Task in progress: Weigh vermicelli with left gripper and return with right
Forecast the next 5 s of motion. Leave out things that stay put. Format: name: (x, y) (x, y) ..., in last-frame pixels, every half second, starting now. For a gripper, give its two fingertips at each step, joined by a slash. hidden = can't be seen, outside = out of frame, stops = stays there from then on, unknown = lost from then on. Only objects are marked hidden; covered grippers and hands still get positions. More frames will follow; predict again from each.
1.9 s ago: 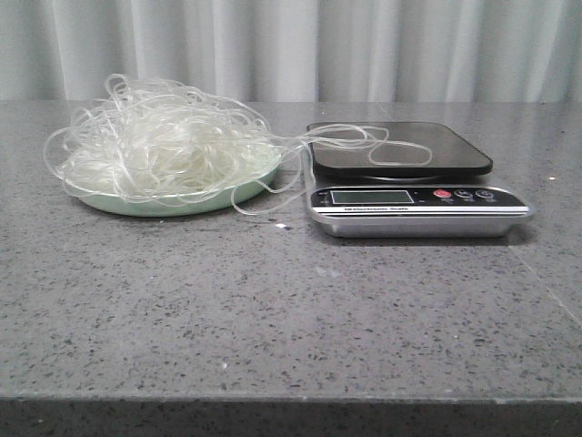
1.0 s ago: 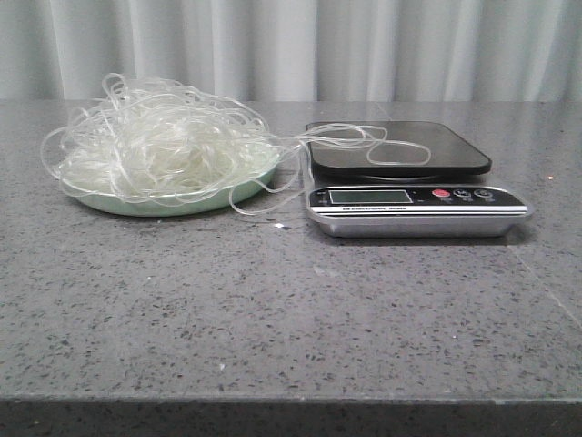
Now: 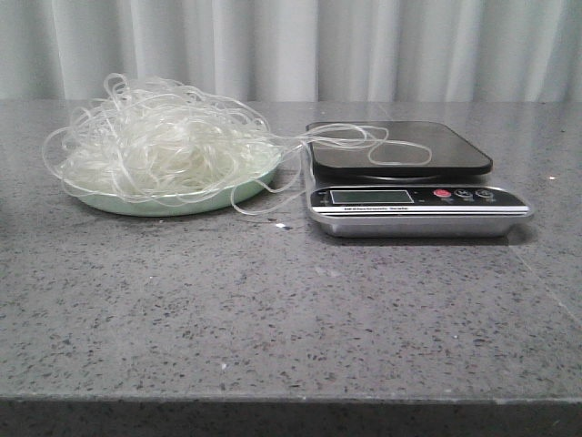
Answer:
white vermicelli bundle: (167, 144) (167, 146) (166, 147) (164, 147) (168, 132) (276, 44) (411, 76) (403, 116) stops
left gripper: outside outside (139, 112)/(210, 117) (151, 123)/(199, 128) (170, 102)/(198, 108) outside outside (392, 86)/(423, 94) (358, 81)/(436, 97) outside outside

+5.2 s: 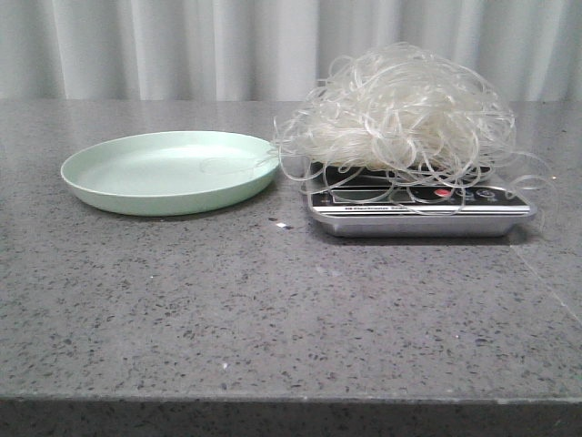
white vermicelli bundle: (405, 116) (405, 116) (405, 116) (405, 116) (405, 116) (404, 117) (403, 126) (401, 130) (398, 112) (378, 48) (317, 8)
right gripper: outside outside outside outside outside outside (383, 119)/(444, 104) (383, 136)/(437, 119) (390, 127)/(423, 114) outside outside

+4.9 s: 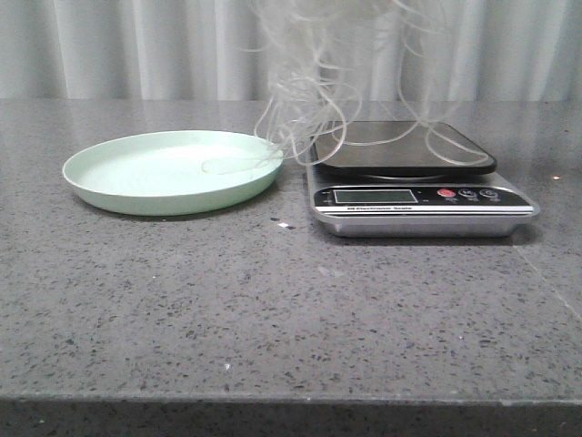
white vermicelli bundle: (336, 7) (213, 13) (188, 91) (188, 109) (187, 127) (185, 138) (188, 119) (208, 120) (204, 136) stops
right gripper: outside outside outside outside outside (143, 79)/(204, 82) (177, 11)/(215, 19) outside outside outside outside

